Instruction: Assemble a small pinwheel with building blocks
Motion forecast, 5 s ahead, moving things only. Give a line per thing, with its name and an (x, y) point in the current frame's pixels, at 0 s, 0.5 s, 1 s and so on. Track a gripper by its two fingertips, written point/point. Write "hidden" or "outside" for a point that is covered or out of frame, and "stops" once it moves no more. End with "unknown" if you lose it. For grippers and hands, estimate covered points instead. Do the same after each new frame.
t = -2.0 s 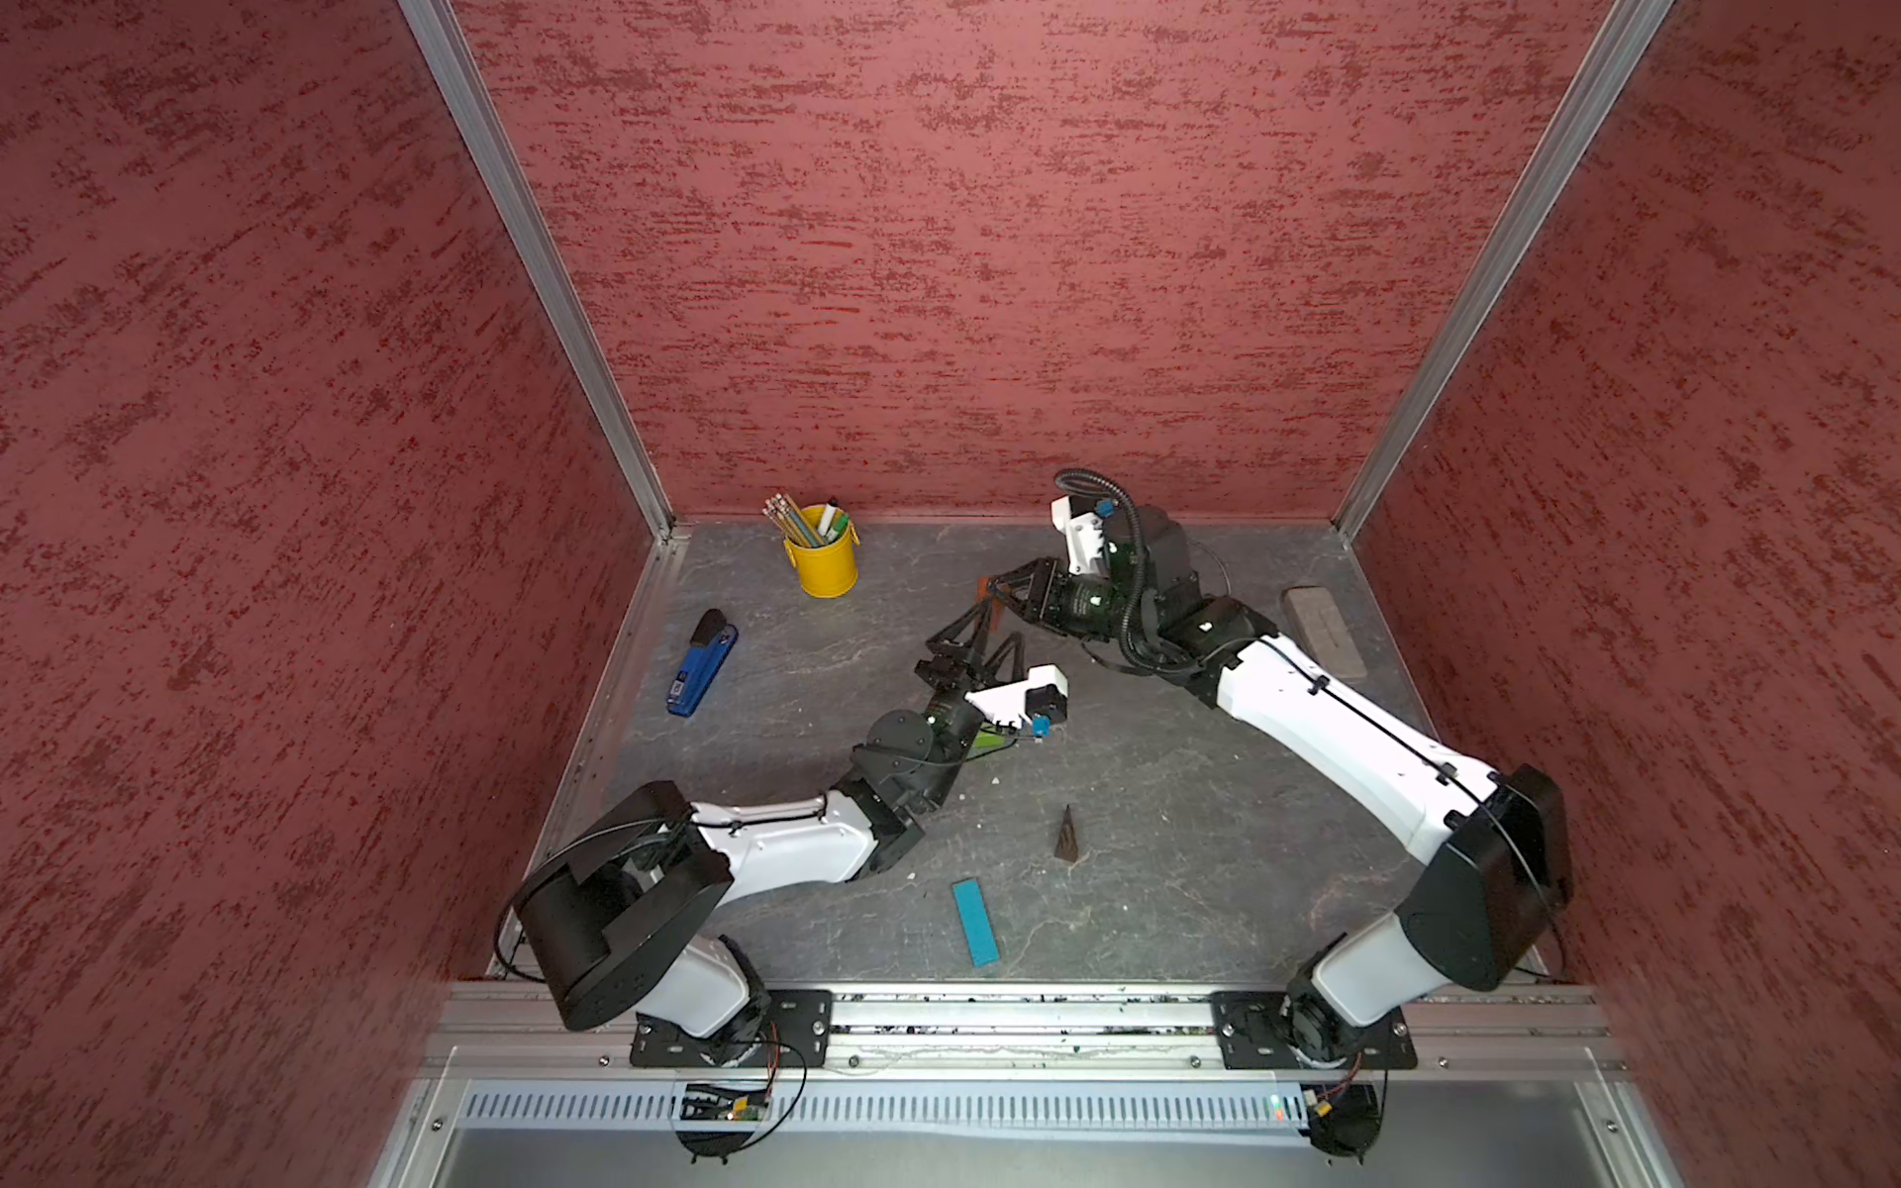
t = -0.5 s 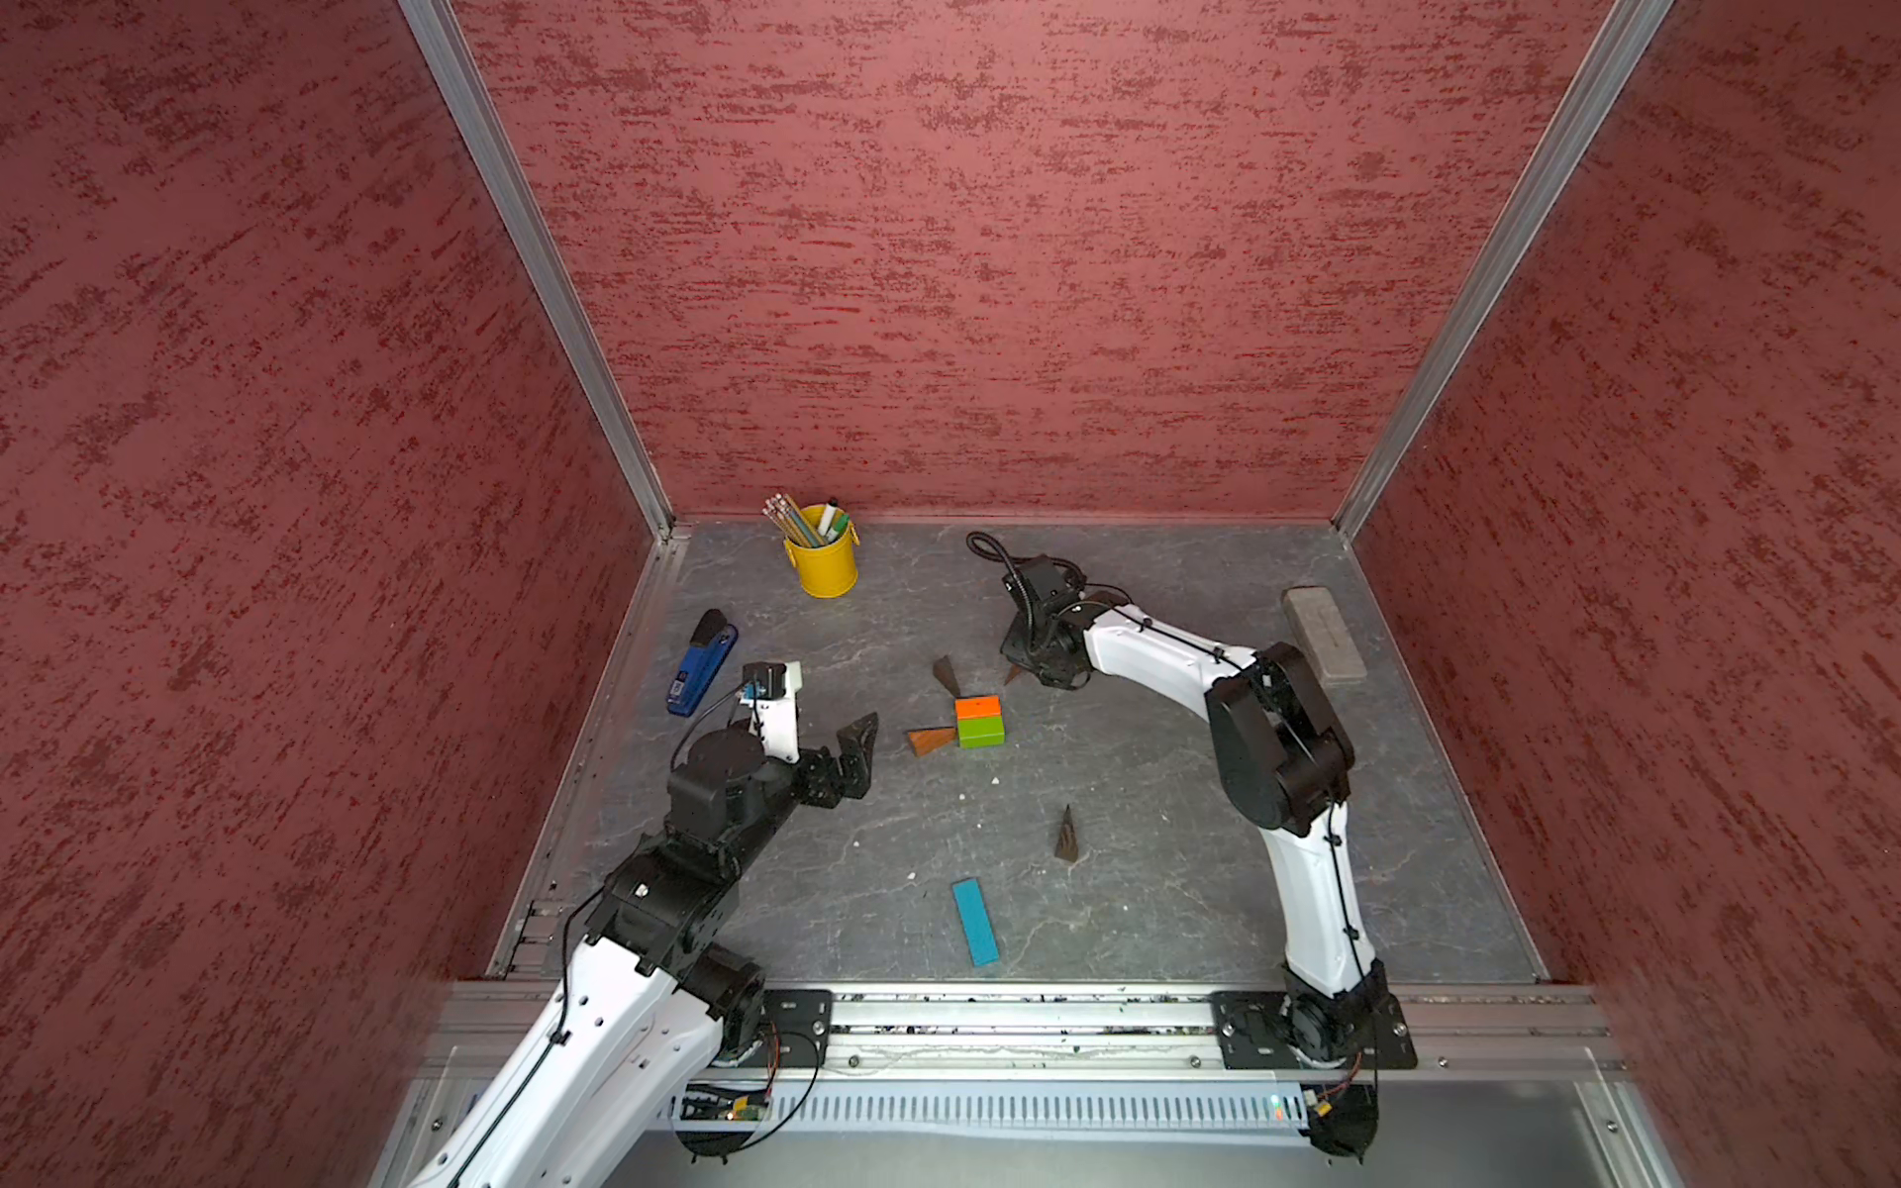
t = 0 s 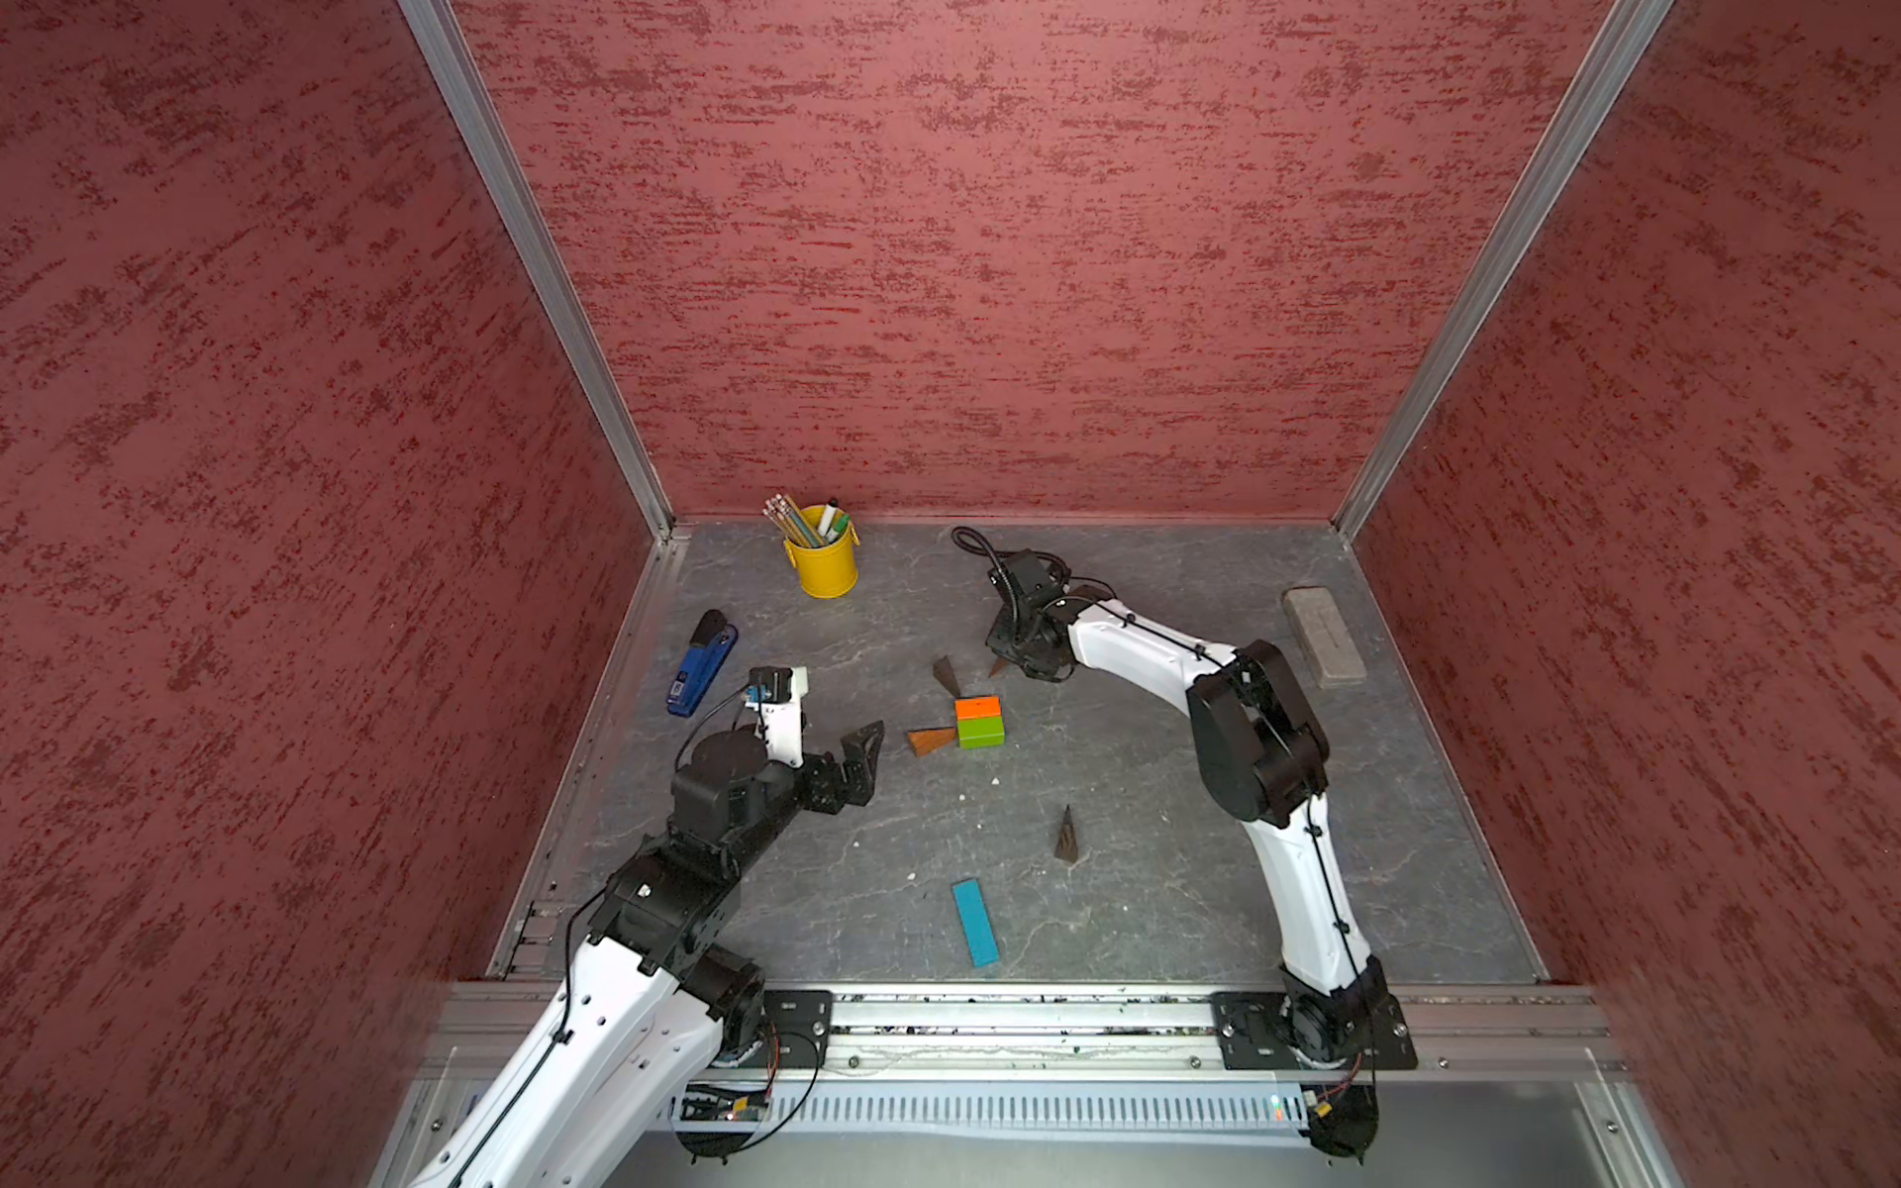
robot's left gripper: (807, 717)/(881, 727) (810, 720)/(883, 729) (812, 719)/(885, 729) (813, 719)/(885, 730) (815, 719)/(887, 731) (815, 719)/(887, 731) (822, 711)/(891, 725) (855, 724)/(917, 737) (820, 747)/(887, 743) stops
robot's right gripper: (1011, 638)/(1024, 645) (1010, 640)/(1024, 646) (1009, 648)/(1023, 654) (1006, 650)/(1020, 656) (1003, 655)/(1017, 660) (997, 650)/(1023, 659) (1042, 652)/(1088, 662) (1038, 807)/(1082, 808) (1043, 829)/(1081, 829) (1049, 839)/(1072, 839) (1058, 839)/(1074, 837)

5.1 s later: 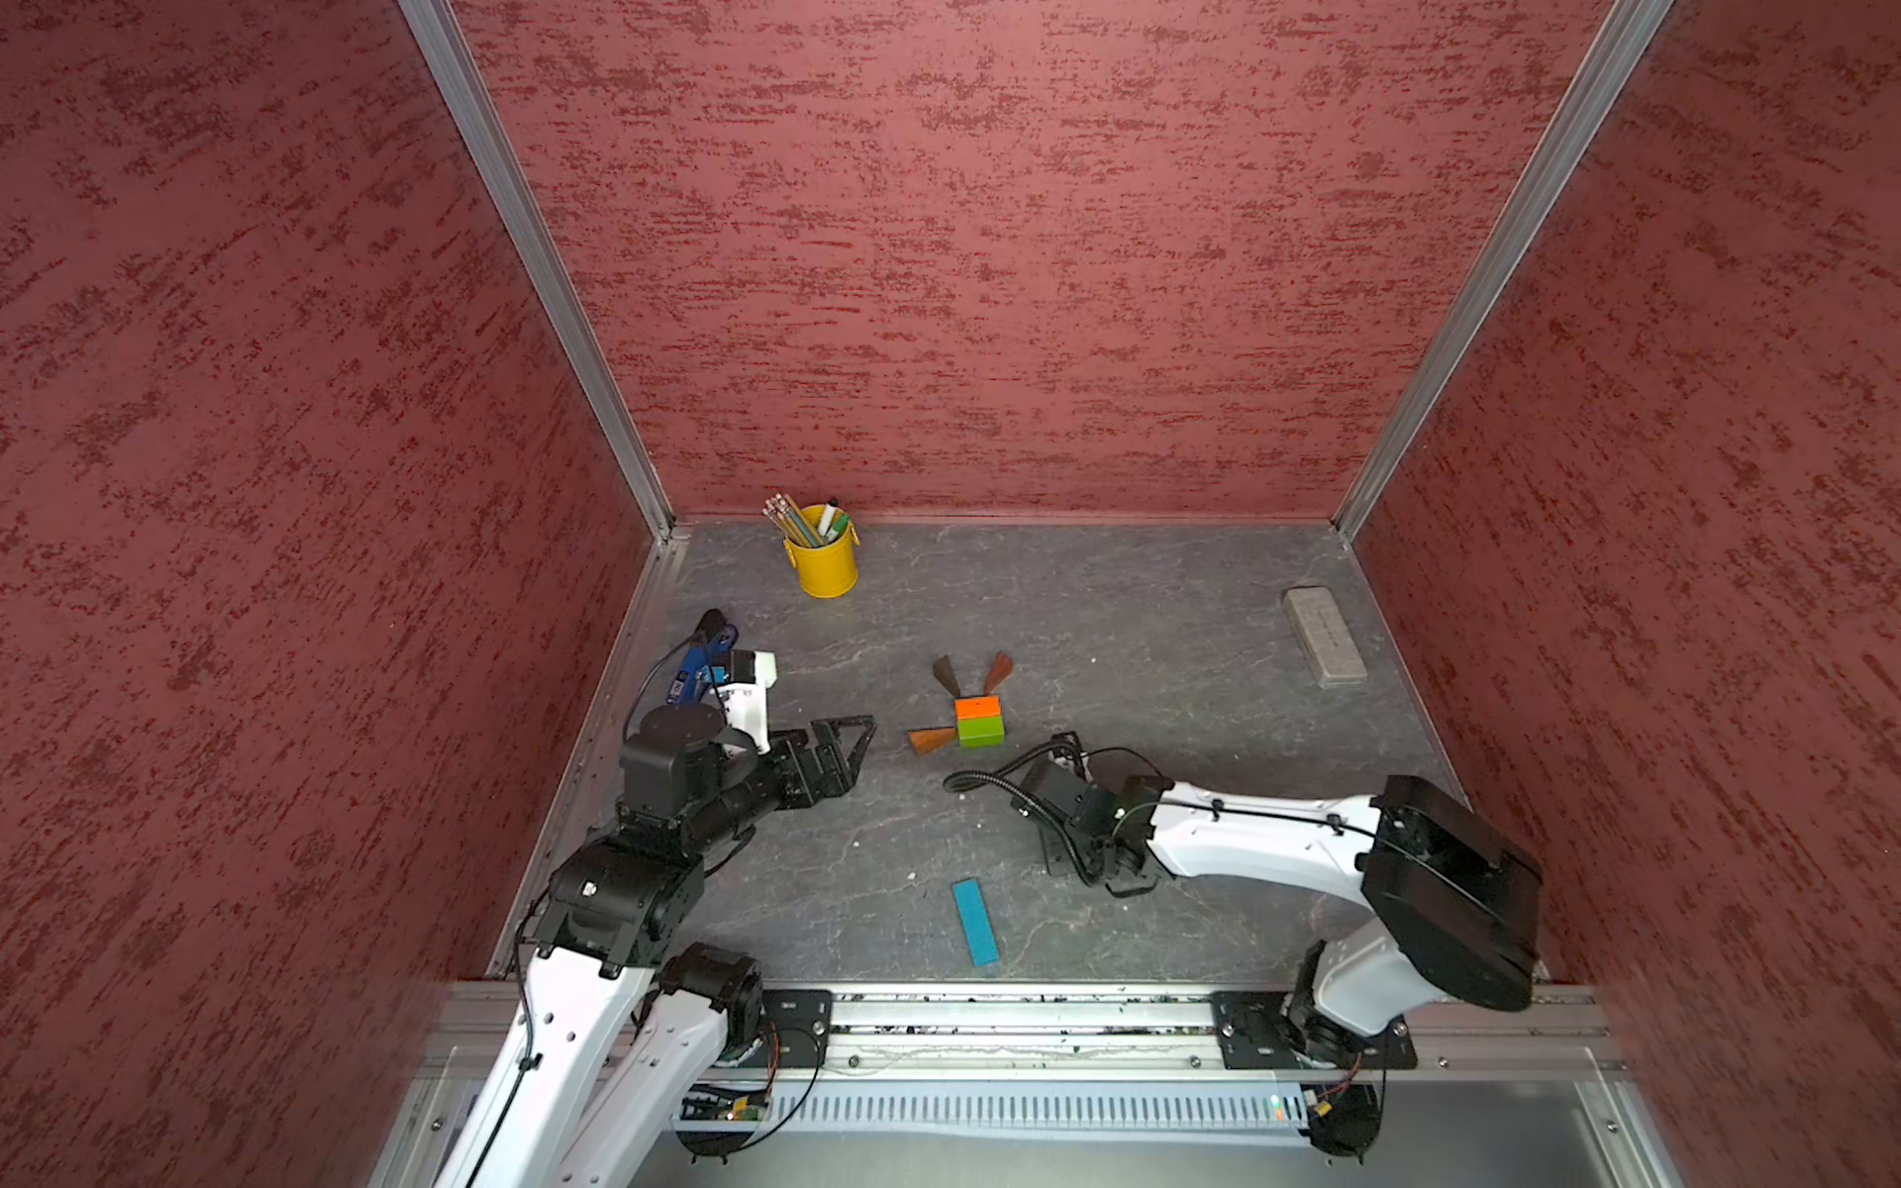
robot's left gripper: (809, 734)/(873, 723) (838, 746)/(889, 726) (840, 754)/(888, 732) (835, 755)/(884, 732) (835, 755)/(884, 733) (835, 755)/(884, 734) (828, 733)/(880, 728) (788, 772)/(844, 762) (765, 830)/(822, 813) (760, 834)/(817, 817) (792, 824)/(848, 798)
robot's right gripper: (1062, 834)/(1078, 830) (1058, 752)/(1068, 739) (1068, 754)/(1066, 738) (1041, 741)/(1038, 726) (1042, 743)/(1039, 726) (1045, 749)/(1041, 713) (1079, 691)/(1122, 620) (977, 837)/(1025, 813) (959, 923)/(1008, 903) (977, 904)/(998, 898) (989, 799)/(1010, 798)

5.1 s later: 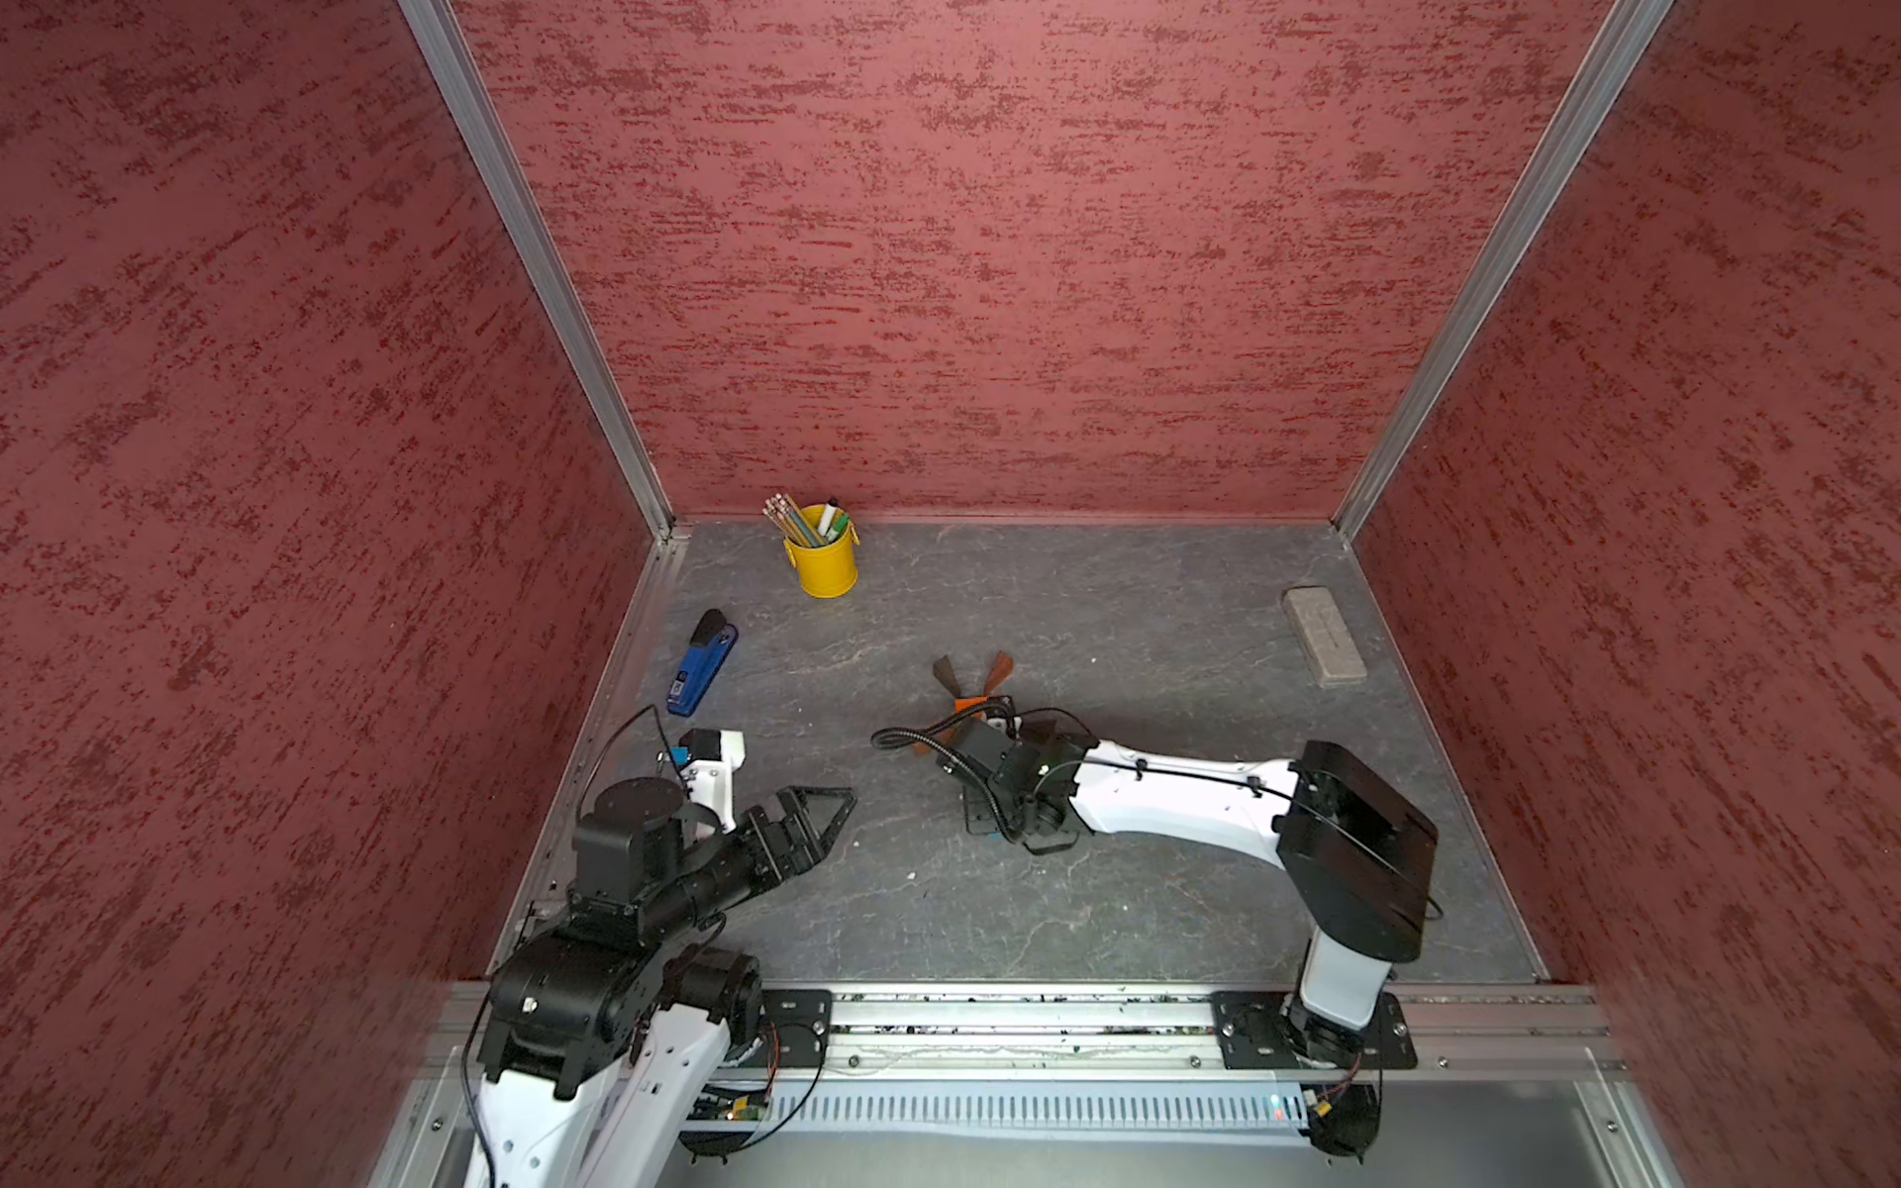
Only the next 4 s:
robot's left gripper: (799, 825)/(853, 796) (813, 826)/(857, 784) (814, 824)/(857, 782) (811, 821)/(855, 780) (811, 822)/(856, 783) (774, 780)/(830, 749) (722, 746)/(796, 726) (732, 682)/(801, 673) unknown
robot's right gripper: (982, 800)/(1003, 797) (985, 797)/(1006, 793) (984, 787)/(1004, 784) (981, 782)/(1001, 778) (973, 782)/(1007, 776) (972, 722)/(1048, 714) (1190, 716)/(1267, 711) (1221, 673)/(1296, 671) unknown

